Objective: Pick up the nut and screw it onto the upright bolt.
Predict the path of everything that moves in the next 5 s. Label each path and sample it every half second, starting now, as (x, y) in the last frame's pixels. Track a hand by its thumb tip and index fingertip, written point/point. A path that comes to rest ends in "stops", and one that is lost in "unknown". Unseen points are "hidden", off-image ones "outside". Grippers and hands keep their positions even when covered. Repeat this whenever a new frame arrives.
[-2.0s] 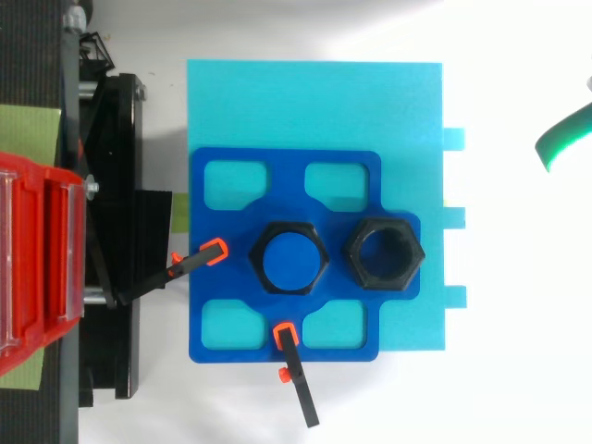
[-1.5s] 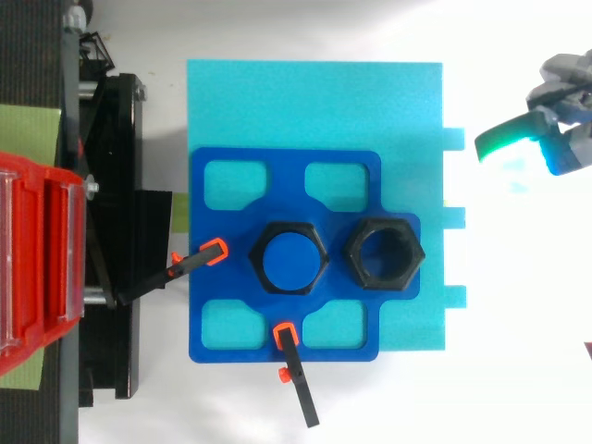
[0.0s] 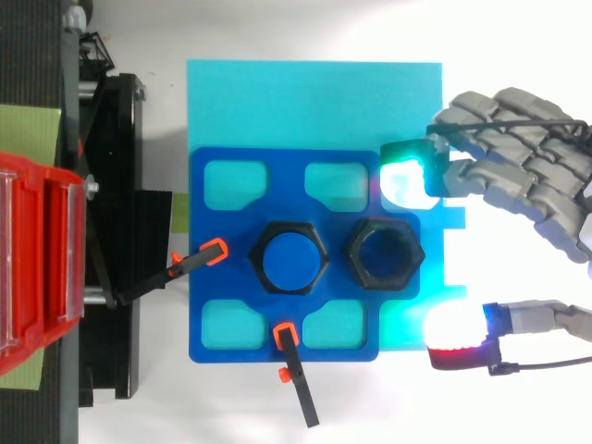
black hex nut: (385, 253) (385, 253) (385, 253) (386, 257) (388, 261) (391, 263) (394, 265) (423, 260) (479, 258) (466, 269) (375, 285)
five-fingered robot hand: (442, 320)/(398, 189) (429, 315)/(395, 186) (411, 311)/(386, 182) (400, 314)/(379, 192) (391, 320)/(373, 206) (391, 321)/(379, 208) (390, 322)/(386, 209) (425, 322)/(413, 199) (499, 333)/(462, 188) (524, 381)/(433, 170) (420, 378)/(344, 195)

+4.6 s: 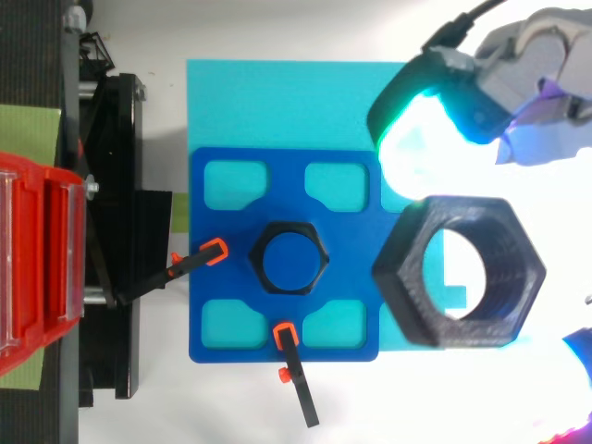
black hex nut: (460, 272) (354, 288) (339, 258) (323, 228) (314, 223) (308, 236) (302, 249) (298, 265) (297, 270) (296, 274) (295, 281)
five-fingered robot hand: (527, 393)/(424, 166) (393, 375)/(324, 202) (368, 338)/(312, 180) (343, 301)/(301, 158) (328, 294)/(294, 157) (320, 306)/(291, 170) (313, 319)/(289, 182) (308, 335)/(284, 199) (308, 342)/(283, 206) (307, 347)/(282, 211) (305, 354)/(280, 218)

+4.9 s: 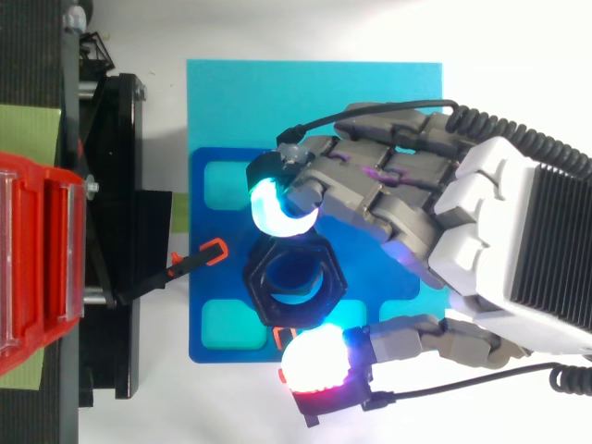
black hex nut: (295, 279) (291, 284) (280, 282) (280, 282) (280, 280) (281, 274) (282, 270) stops
five-fingered robot hand: (305, 352)/(280, 217) (302, 356)/(276, 221) (291, 352)/(265, 220) (292, 352)/(265, 218) (293, 350)/(267, 216) (297, 343)/(276, 211) (300, 337)/(282, 207) (301, 335)/(284, 205) (301, 338)/(280, 209) (301, 336)/(279, 206) (306, 334)/(280, 204)

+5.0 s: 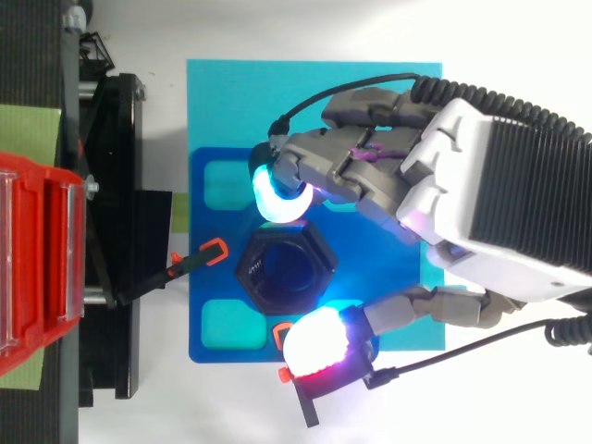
black hex nut: (286, 269) (286, 261) (280, 255) (280, 259) (280, 266) (281, 273) (281, 280) (273, 285) (262, 290) (261, 312) (262, 312)
five-fingered robot hand: (306, 334)/(280, 204) (307, 327)/(282, 198) (310, 314)/(287, 189) (312, 317)/(290, 194) (312, 322)/(287, 200) (311, 327)/(281, 207) (311, 332)/(275, 215) (308, 336)/(262, 216) (305, 340)/(248, 216) (313, 360)/(240, 241) (318, 358)/(236, 240)

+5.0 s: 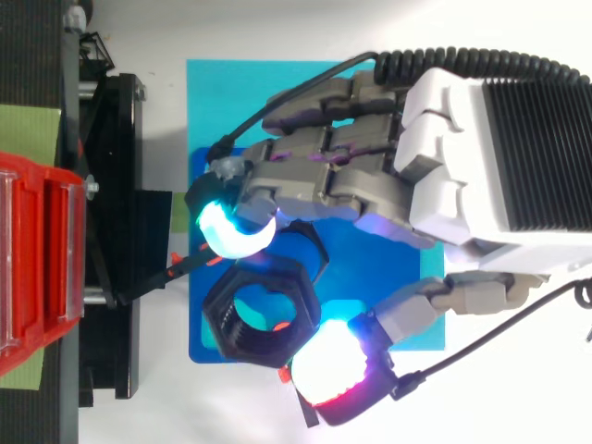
black hex nut: (262, 312) (287, 282) (300, 243) (303, 237) (306, 241) (306, 250) (297, 253) (293, 256) (292, 265) (290, 273) (290, 272)
five-fingered robot hand: (318, 358)/(236, 240) (345, 327)/(259, 205) (352, 288)/(276, 171) (354, 282)/(280, 166) (356, 286)/(284, 171) (357, 294)/(288, 181) (343, 296)/(277, 184) (339, 299)/(274, 188) (336, 308)/(273, 197) (332, 316)/(272, 207) (332, 316)/(272, 207)

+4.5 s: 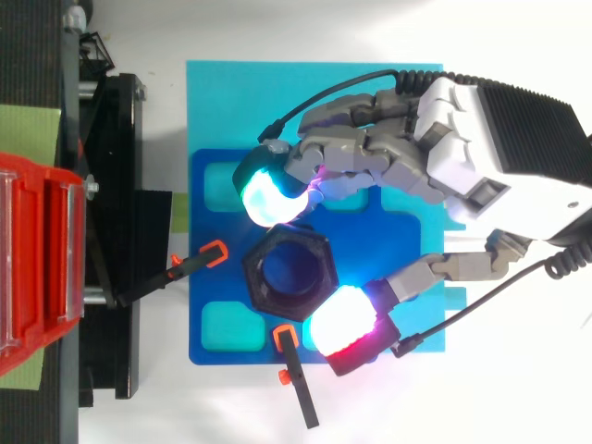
five-fingered robot hand: (332, 316)/(272, 207) (332, 316)/(272, 207) (333, 315)/(273, 207) (336, 310)/(275, 205) (339, 298)/(289, 207) (341, 290)/(269, 188) (353, 275)/(253, 155) (363, 323)/(228, 172) (419, 350)/(220, 213) (378, 329)/(225, 210) (375, 333)/(236, 219)

